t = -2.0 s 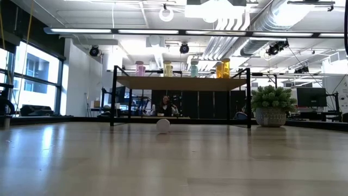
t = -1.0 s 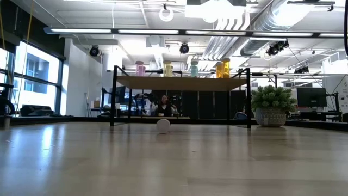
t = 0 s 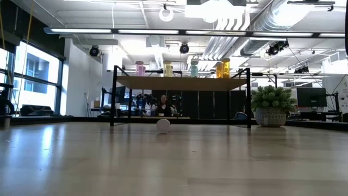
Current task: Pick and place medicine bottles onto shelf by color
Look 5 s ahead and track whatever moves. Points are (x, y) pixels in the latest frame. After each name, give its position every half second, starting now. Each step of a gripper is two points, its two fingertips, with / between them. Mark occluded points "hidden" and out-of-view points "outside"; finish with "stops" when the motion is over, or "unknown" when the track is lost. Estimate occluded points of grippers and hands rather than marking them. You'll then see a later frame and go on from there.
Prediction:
robot's left gripper: outside outside outside outside outside outside (164, 0)/outside stops

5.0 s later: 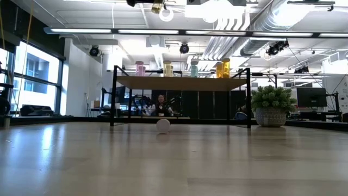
yellow medicine bottle: (158, 5) (162, 12) (171, 24) (178, 30) (179, 36) (178, 43) (169, 49) (167, 64) (167, 67) (168, 66) (170, 57)
robot's left gripper: (164, 1)/outside (158, 7)/(162, 2) (149, 4)/outside (137, 18)/(139, 11) (138, 40)/(140, 33) (136, 50)/(139, 45) stops
robot's right gripper: outside outside/(163, 3) (168, 15)/(171, 18) (175, 23)/(178, 24) (179, 26)/(182, 27) (176, 34)/(179, 37) (165, 42)/(168, 45) (162, 59)/(165, 61) (163, 60)/(166, 62) (164, 61)/(167, 62) (166, 49)/(169, 52)

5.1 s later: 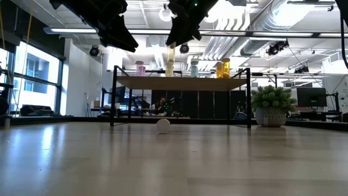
yellow medicine bottle: (171, 53) (170, 58) (169, 64) (168, 66) stops
robot's right gripper: (167, 46)/(171, 48) (167, 47)/(169, 50) (164, 56)/(167, 59) (163, 61)/(166, 64) (163, 62)/(166, 64) (164, 63)/(167, 65) (165, 63)/(168, 65) (165, 63)/(168, 65) (165, 64)/(169, 67) (167, 57)/(171, 60) (177, 42)/(181, 47)

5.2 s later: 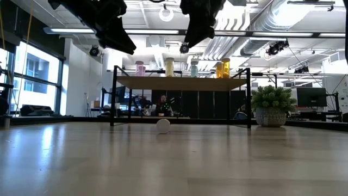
pink medicine bottle: (163, 126) (163, 126) (163, 126) (163, 126) (163, 126) (163, 126) (166, 126) (168, 126) (169, 126) (166, 120) (158, 109)
robot's left gripper: (133, 53)/(135, 49) (122, 62)/(123, 58) (118, 58)/(119, 52) (116, 57)/(119, 48) (115, 55)/(117, 43) (113, 51)/(114, 38) (113, 51)/(114, 38) (113, 51)/(114, 38) (113, 50)/(113, 38) (113, 50)/(113, 38) (116, 52)/(116, 44)
robot's right gripper: (186, 43)/(188, 48) (190, 57)/(195, 63) (186, 69)/(181, 69) (174, 69)/(162, 65) (177, 108)/(162, 102) (173, 125)/(159, 119) (178, 129)/(165, 124) (180, 130)/(167, 125) (183, 131)/(174, 127) (181, 130)/(176, 128) (171, 120)/(167, 119)

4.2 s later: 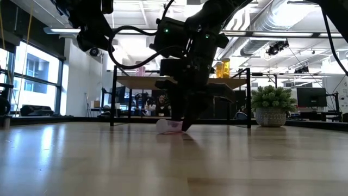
pink medicine bottle: (170, 126) (163, 116) (156, 105) (143, 88) (130, 62) (121, 50) (116, 45) (113, 42) stops
robot's left gripper: (113, 50)/(113, 38) (114, 51)/(114, 39) (118, 52)/(117, 48) (114, 50)/(111, 47) (112, 44)/(107, 38) (113, 43)/(109, 37) (113, 43)/(109, 37) (111, 42)/(108, 37) (111, 41)/(108, 37) (111, 42)/(108, 38) (109, 46)/(107, 43)
robot's right gripper: (182, 130)/(174, 128) (179, 129)/(174, 127) (164, 112)/(162, 111) (153, 94)/(152, 94) (137, 66)/(138, 66) (126, 55)/(127, 56) (121, 49)/(122, 51) (117, 44)/(119, 47) (117, 44)/(119, 47) (119, 45)/(123, 50) (137, 31)/(140, 36)

